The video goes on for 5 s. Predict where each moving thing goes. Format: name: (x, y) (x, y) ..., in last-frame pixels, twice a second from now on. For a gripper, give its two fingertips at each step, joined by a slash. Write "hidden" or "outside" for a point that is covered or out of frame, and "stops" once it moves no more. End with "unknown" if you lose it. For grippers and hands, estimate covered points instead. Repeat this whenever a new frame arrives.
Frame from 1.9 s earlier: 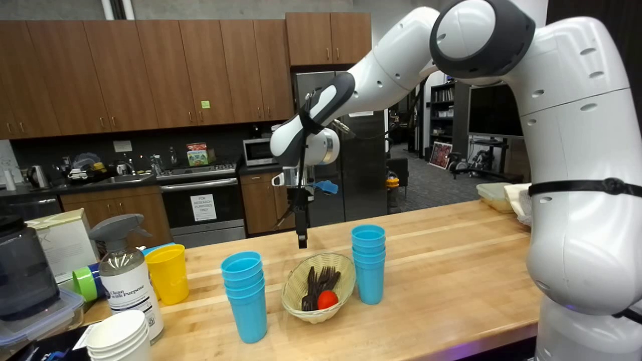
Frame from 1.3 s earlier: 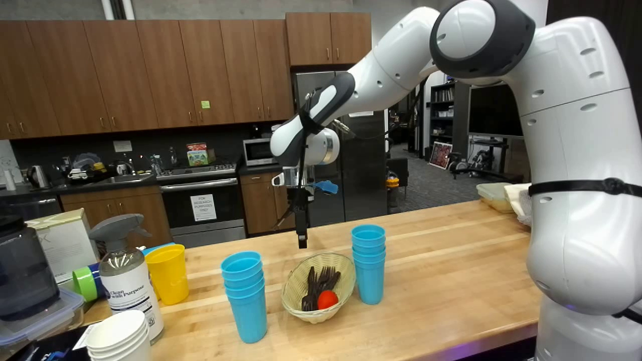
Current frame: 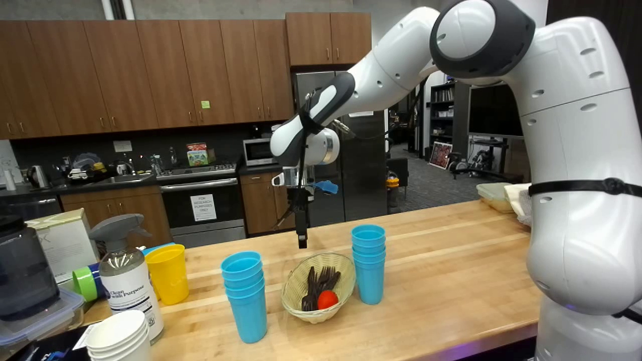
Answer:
woven wicker basket: (318, 287) (318, 287) (318, 287) (318, 287) (318, 287) (315, 285) (310, 282) (306, 280) (307, 274) (318, 263) (344, 242)
red toy strawberry: (327, 300) (327, 300) (327, 300) (327, 300) (327, 300) (323, 292) (316, 279) (308, 266) (307, 261) (319, 251) (342, 232)
bundle of dark plastic forks: (318, 288) (318, 288) (318, 288) (318, 288) (318, 288) (315, 287) (311, 285) (306, 282) (309, 277) (321, 266) (345, 248)
gripper: (304, 241)/(304, 248) (304, 241)/(304, 248) (304, 244)/(303, 252) (308, 248)/(307, 256) (320, 260)/(317, 267) (320, 263)/(318, 267) (321, 265)/(319, 266) (320, 260)/(320, 261) (328, 255)/(327, 255) (340, 246)/(340, 247) (362, 223)/(362, 224)

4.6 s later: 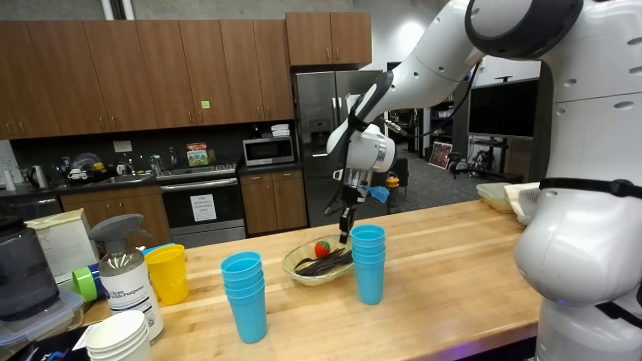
woven wicker basket: (321, 260) (350, 237) (376, 230) (390, 229) (403, 228) (400, 231) (400, 231) (398, 233) (391, 241) (385, 249) (381, 254)
red toy strawberry: (322, 249) (347, 228) (371, 223) (387, 222) (402, 222) (401, 225) (401, 225) (399, 227) (394, 234) (390, 241) (387, 246)
bundle of dark plastic forks: (324, 264) (350, 244) (377, 234) (391, 232) (404, 231) (401, 233) (401, 233) (399, 235) (393, 243) (387, 252) (383, 257)
gripper: (344, 243)/(343, 243) (367, 220)/(367, 221) (389, 218)/(389, 219) (414, 222)/(414, 223) (422, 221)/(421, 222) (422, 222)/(421, 224) (421, 222)/(420, 224) (407, 222)/(407, 227) (398, 228)/(396, 235) (393, 233)/(388, 242) (389, 235)/(382, 246)

